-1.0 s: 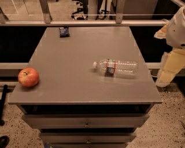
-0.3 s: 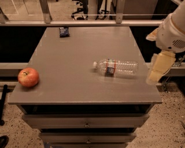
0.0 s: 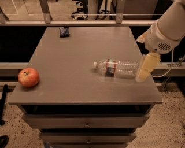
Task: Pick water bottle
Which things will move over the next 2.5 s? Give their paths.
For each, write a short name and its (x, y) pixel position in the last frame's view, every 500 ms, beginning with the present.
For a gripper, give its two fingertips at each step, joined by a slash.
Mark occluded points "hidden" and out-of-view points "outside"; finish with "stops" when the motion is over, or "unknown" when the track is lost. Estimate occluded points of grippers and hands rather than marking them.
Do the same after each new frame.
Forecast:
clear plastic water bottle: (116, 67) (116, 67) (116, 67) (115, 65) (115, 59) (116, 53)
robot gripper: (139, 81)/(137, 40) (127, 78)/(128, 44) (122, 79)/(123, 48) (119, 73)/(120, 55) (119, 67)/(120, 53) (120, 61)/(121, 48)

